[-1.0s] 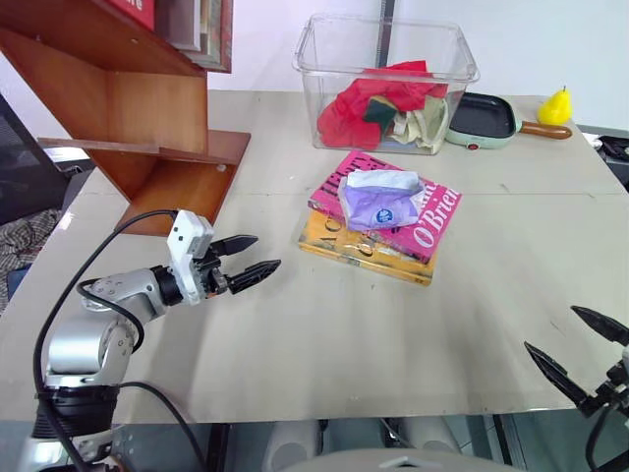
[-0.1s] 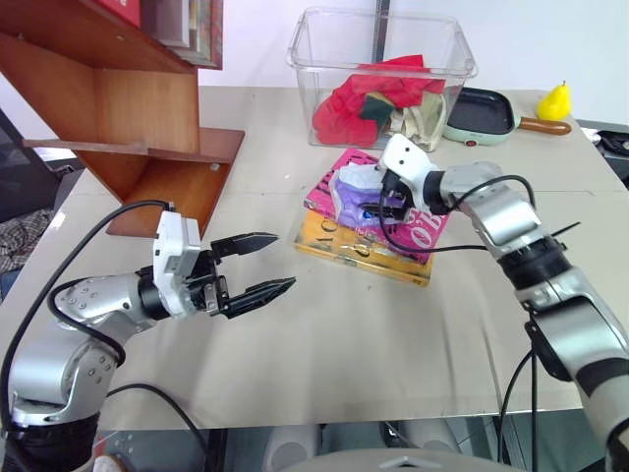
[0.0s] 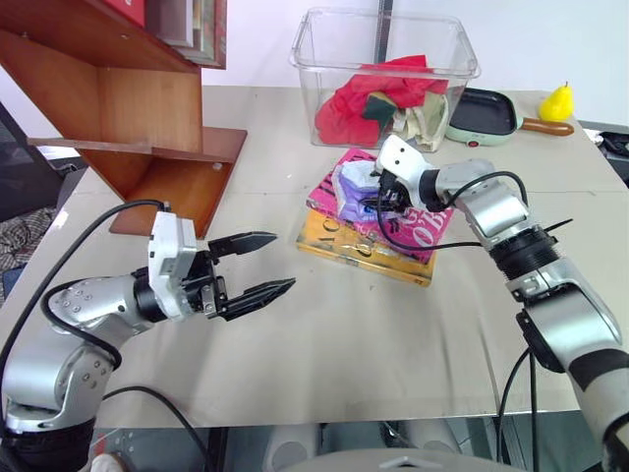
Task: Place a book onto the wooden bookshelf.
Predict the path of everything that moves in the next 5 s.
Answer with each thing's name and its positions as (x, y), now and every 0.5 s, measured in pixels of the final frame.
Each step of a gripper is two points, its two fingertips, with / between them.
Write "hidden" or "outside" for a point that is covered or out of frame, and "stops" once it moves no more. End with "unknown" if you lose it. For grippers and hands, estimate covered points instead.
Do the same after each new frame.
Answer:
purple tissue pack: (370, 192) (477, 242) (544, 281) (551, 294) (547, 289) (549, 289) hidden hidden (552, 292) stops
pink book: (380, 202) (378, 202) (372, 202) (376, 202) (365, 203) (346, 217) (337, 223) (339, 225) (340, 227) (342, 227) (347, 226)
yellow book: (370, 239) (366, 236) (358, 235) (364, 236) (357, 235) (358, 236) (359, 236) (361, 237) (363, 238) (363, 238) (369, 235)
left gripper: (277, 236)/(296, 280) (339, 237)/(347, 289) (369, 241)/(373, 294) (324, 243)/(339, 284) (283, 254)/(308, 291) (257, 280)/(285, 316) (261, 273)/(282, 302) (276, 259)/(286, 276) (292, 244)/(290, 251) (296, 223)/(292, 239) (311, 210)/(306, 224)
right gripper: (366, 194)/(360, 202) (481, 230)/(474, 236) (546, 249)/(535, 256) (489, 213)/(471, 228) (430, 167)/(427, 172) (385, 177)/(382, 183) (395, 200)/(388, 219) (438, 234)/(423, 274) (481, 267)/(457, 329) (485, 272)/(460, 334) (493, 273)/(465, 335)

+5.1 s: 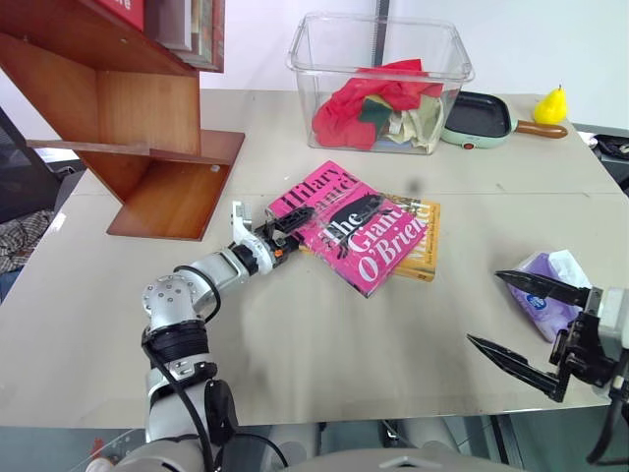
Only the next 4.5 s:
pink book: (348, 226) (337, 210) (344, 138) (252, 73) (135, 89) (124, 116) (121, 132) (112, 143) (116, 140) (116, 139)
left gripper: (314, 208)/(310, 221) (297, 206)/(295, 216) (293, 124)/(294, 136) (197, 52)/(211, 76) (93, 73)/(106, 98) (122, 109)/(128, 129) (132, 107)/(146, 147) (143, 125)/(170, 182) (229, 198)/(257, 237) (264, 260)/(293, 283)
right gripper: (494, 272)/(466, 334) (498, 269)/(468, 329) (488, 226)/(459, 285) (484, 181)/(459, 233) (473, 154)/(452, 211) (477, 160)/(454, 223) (482, 168)/(459, 230) (494, 189)/(470, 246) (499, 228)/(475, 277) (512, 274)/(486, 316)

